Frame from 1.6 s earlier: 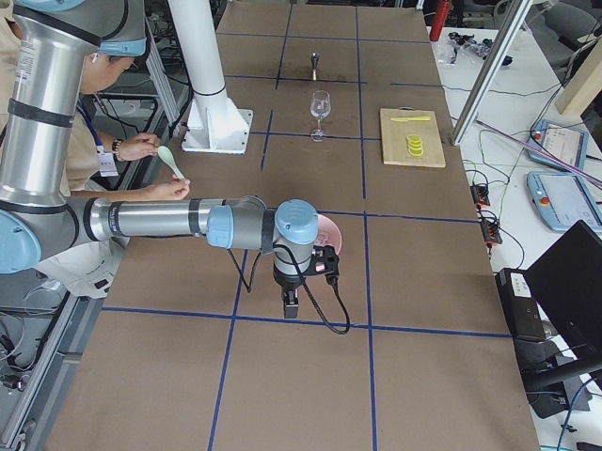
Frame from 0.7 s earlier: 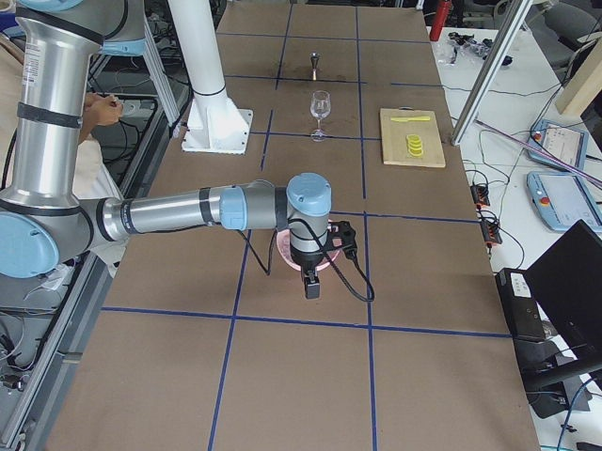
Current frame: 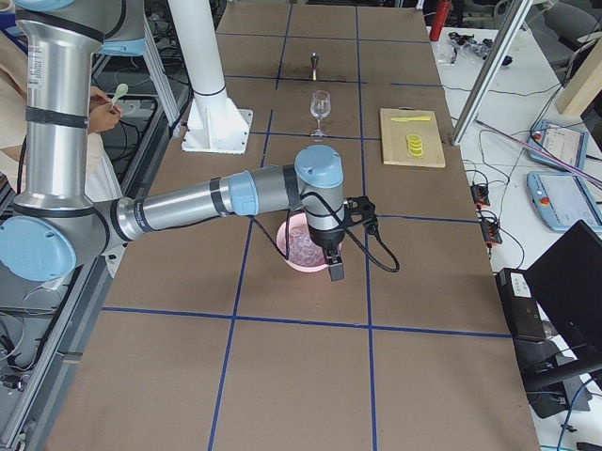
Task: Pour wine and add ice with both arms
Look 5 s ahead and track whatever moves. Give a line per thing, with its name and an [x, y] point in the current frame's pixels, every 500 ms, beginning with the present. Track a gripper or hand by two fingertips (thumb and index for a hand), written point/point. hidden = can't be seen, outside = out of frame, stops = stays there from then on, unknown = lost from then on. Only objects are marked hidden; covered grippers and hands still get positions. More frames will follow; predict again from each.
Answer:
pale green spoon: [119, 94] [120, 98] [122, 102] [124, 108] [125, 116] [126, 130] [107, 171] [70, 232] [35, 290] hidden hidden
hand on the left: [106, 101]/[113, 102] [107, 102]/[114, 104] [107, 103]/[114, 106] [108, 105]/[116, 109] [110, 109]/[118, 114] [111, 118]/[119, 124] outside outside outside outside outside
hand on the right: [114, 105]/[120, 109] [115, 107]/[120, 111] [115, 109]/[120, 113] [116, 112]/[120, 116] [116, 115]/[120, 120] [115, 123]/[119, 129] [94, 161]/[95, 167] [55, 221]/[53, 228] [19, 278]/[13, 286] outside outside
robot's left gripper: outside outside outside/[345, 1] [347, 14]/[338, 21] [336, 38]/[328, 45] [324, 49]/[317, 58] [318, 56]/[311, 66] [317, 66]/[310, 76] [317, 70]/[312, 78] stops

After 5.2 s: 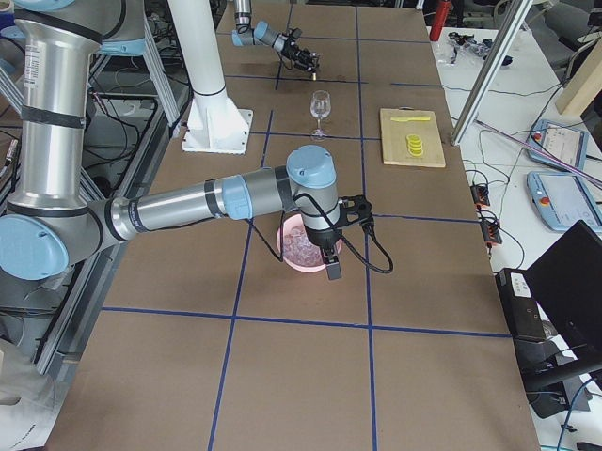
steel jigger: [314, 66] [314, 66] [314, 66] [314, 66] [314, 65] [315, 64] [316, 63] [317, 65] [318, 70] [319, 75] [320, 78]
robot's left gripper: [317, 71]/[315, 75] [318, 70]/[315, 74] [318, 70]/[315, 74] [318, 70]/[316, 74] [317, 72]/[316, 74] [317, 69]/[316, 71] [318, 66]/[316, 68] [321, 70]/[319, 73] [322, 76]/[320, 79] [323, 79]/[320, 83] [324, 85]/[321, 89]

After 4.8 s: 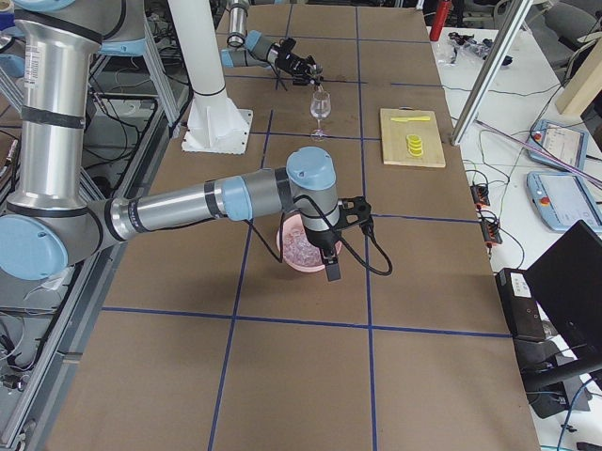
steel jigger: [319, 78] [320, 79] [322, 80] [324, 81] [326, 77] [328, 74] [329, 74] [329, 73] [329, 76] [330, 70] [332, 63]
robot's left gripper: [323, 83]/[320, 87] [328, 84]/[325, 88] [332, 84]/[329, 88] [333, 83]/[331, 88] [335, 79]/[333, 84] [336, 76]/[335, 81] [337, 75]/[335, 80] [337, 75]/[335, 79] [337, 77]/[335, 82] [337, 72]/[336, 77] [338, 62]/[337, 68]
robot's right gripper: [326, 248]/[334, 278] [326, 249]/[333, 279] [324, 250]/[331, 281] [324, 251]/[331, 282] [323, 252]/[330, 282] [323, 253]/[330, 283] [322, 253]/[328, 284] [319, 254]/[325, 284] stops

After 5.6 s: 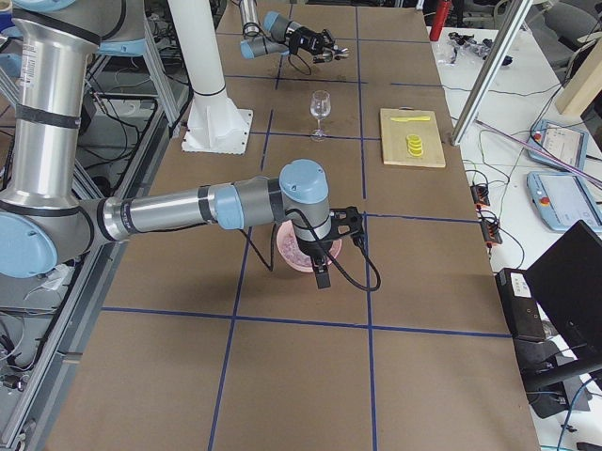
steel jigger: [334, 54] [332, 50] [329, 46] [326, 45] [322, 51] [319, 58] [316, 61] [313, 64] stops
robot's left gripper: [342, 57]/[340, 62] [339, 49]/[336, 53] [333, 45]/[330, 48] [331, 51]/[329, 52] [329, 56]/[327, 57] [322, 65]/[320, 66] [317, 69]/[315, 71] [315, 72]/[313, 73] [313, 73]/[311, 75] [314, 73]/[309, 77] [315, 66]/[307, 73]

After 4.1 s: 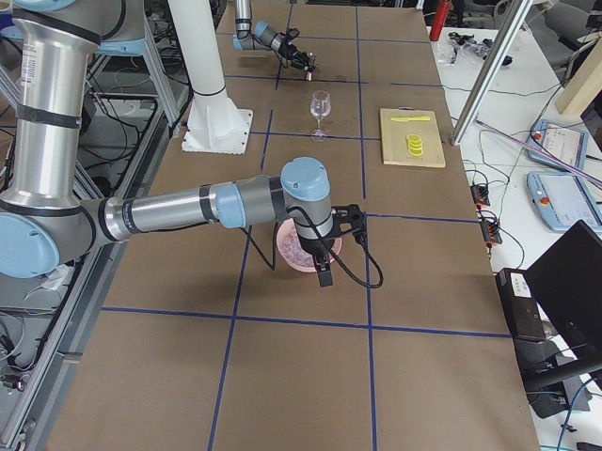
robot's left gripper: [313, 73]/[311, 75] [314, 72]/[308, 77] [316, 64]/[307, 71] [318, 56]/[309, 63] [328, 43]/[319, 51] [352, 28]/[341, 39] [375, 7]/[364, 20] outside outside outside/[338, 0] outside/[327, 3]
robot's right gripper: [320, 252]/[326, 283] [320, 252]/[327, 283] [321, 252]/[327, 283] [321, 252]/[327, 283] [321, 252]/[327, 283] [321, 252]/[328, 282] [321, 252]/[328, 282] [321, 252]/[328, 283] [321, 253]/[327, 284] [321, 253]/[328, 284] [327, 233]/[331, 263]

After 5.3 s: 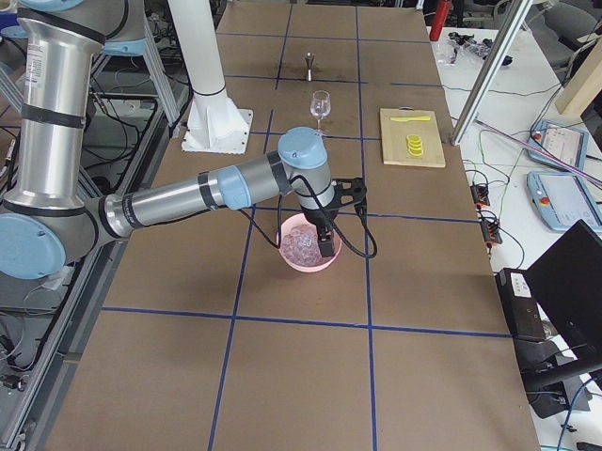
clear ice cube: [309, 246] [309, 246] [309, 246] [309, 246] [309, 245] [309, 235] [311, 217] [318, 172] [324, 127] [327, 99] [325, 89]
robot's right gripper: [330, 209]/[331, 237] [321, 211]/[323, 237] [313, 225]/[316, 249] [310, 231]/[312, 247] [308, 234]/[310, 247] [308, 237]/[309, 244] [314, 215]/[315, 222] [334, 161]/[336, 168] [332, 111]/[333, 117] [327, 93]/[327, 98] [325, 85]/[324, 89]

